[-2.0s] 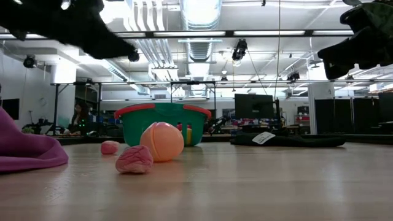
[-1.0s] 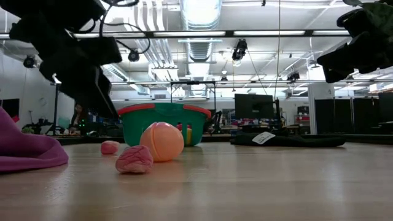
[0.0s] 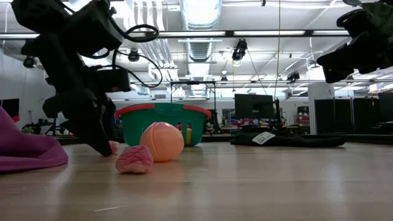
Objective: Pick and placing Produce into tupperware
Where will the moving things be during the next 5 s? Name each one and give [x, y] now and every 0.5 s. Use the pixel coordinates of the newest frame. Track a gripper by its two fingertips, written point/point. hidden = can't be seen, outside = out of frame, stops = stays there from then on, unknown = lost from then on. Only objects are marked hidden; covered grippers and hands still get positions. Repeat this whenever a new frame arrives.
small pink toy food: [110, 147] [108, 148] [137, 94] hidden hidden hidden hidden hidden hidden hidden hidden
robot's left gripper: [115, 152]/[109, 157] [113, 151]/[111, 152] [139, 98]/[138, 98] [156, 57]/[156, 57] [170, 82]/[171, 82] [180, 106]/[181, 107] [180, 107]/[182, 108] [182, 108]/[184, 108] [183, 104]/[191, 106] [185, 53]/[184, 51] [165, 90]/[154, 91]

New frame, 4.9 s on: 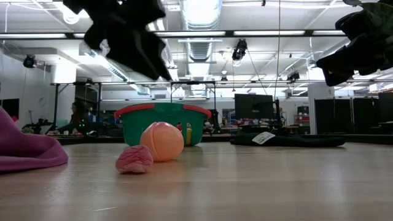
robot's left gripper: [170, 77]/[159, 77] [160, 126]/[148, 131] [158, 144]/[145, 154] [156, 146]/[147, 153] [154, 147]/[151, 150] [174, 119]/[171, 121] [186, 78]/[186, 80] [174, 97]/[174, 98] [171, 111]/[171, 113] [171, 110]/[171, 114] [183, 88]/[184, 93]

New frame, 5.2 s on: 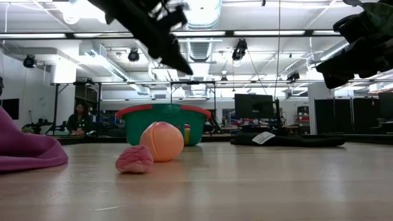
robot's left gripper: [191, 68]/[192, 70] [197, 42]/[204, 30] [167, 70]/[183, 43] [157, 86]/[184, 63] [159, 95]/[194, 83] [147, 111]/[188, 103] [143, 126]/[184, 122] [140, 152]/[181, 155] [151, 151]/[189, 153] [149, 152]/[186, 154] [154, 152]/[177, 154]
robot's right gripper: [317, 69]/[317, 69] [317, 69]/[317, 69] [317, 70]/[317, 70] [317, 72]/[317, 72] [318, 76]/[317, 76] [318, 78]/[318, 78] [318, 79]/[318, 79] [319, 82]/[319, 82] stops

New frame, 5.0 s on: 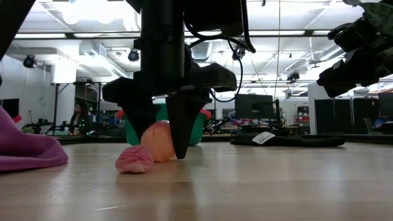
orange plastic peach: [161, 141] [161, 141] [163, 136] [183, 90] [183, 62] [173, 73] [170, 91] [172, 103] [177, 108] [180, 116] [183, 126]
robot's left gripper: [154, 152]/[177, 154] [152, 152]/[178, 154] [155, 146]/[181, 147] [178, 102]/[200, 98] [178, 63]/[193, 57] [164, 80]/[178, 79] [164, 97]/[177, 99] [165, 108]/[179, 111] [172, 111]/[185, 113] [173, 113]/[186, 115] [181, 114]/[194, 114]
robot's right gripper: [319, 83]/[319, 83] [319, 83]/[319, 83] [319, 83]/[319, 83] [319, 83]/[319, 83] [319, 84]/[319, 84] [319, 85]/[319, 85] [319, 88]/[319, 88] [320, 92]/[320, 92] stops

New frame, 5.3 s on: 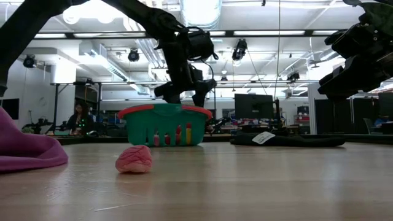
wrinkled pink toy food: [134, 160] [134, 160] [134, 160] [134, 160] [134, 160] [134, 160] [134, 160] [134, 160] [143, 150] [156, 136] [172, 119]
robot's left gripper: [182, 113]/[199, 113] [183, 87]/[201, 82] [209, 4]/outside outside [187, 40]/[195, 23] [156, 95]/[153, 92] [145, 137]/[137, 158] [140, 156]/[132, 179] [135, 167]/[129, 178] [133, 169]/[131, 174] [174, 117]/[176, 118]

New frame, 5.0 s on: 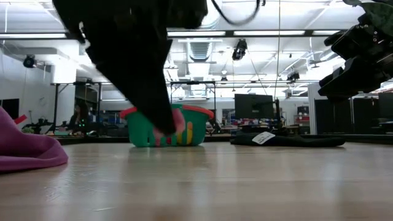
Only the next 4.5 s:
wrinkled pink toy food: [168, 123] [230, 64] [214, 34] [160, 47] hidden hidden hidden hidden hidden [147, 139]
robot's left gripper: [171, 122]/[172, 123] [233, 52]/[239, 51] [224, 39]/[228, 36] [152, 47]/[153, 44] [148, 69]/[151, 67] [146, 104]/[150, 104] [149, 106]/[154, 106] [147, 109]/[152, 109] [146, 111]/[158, 112] [207, 48]/[214, 40]

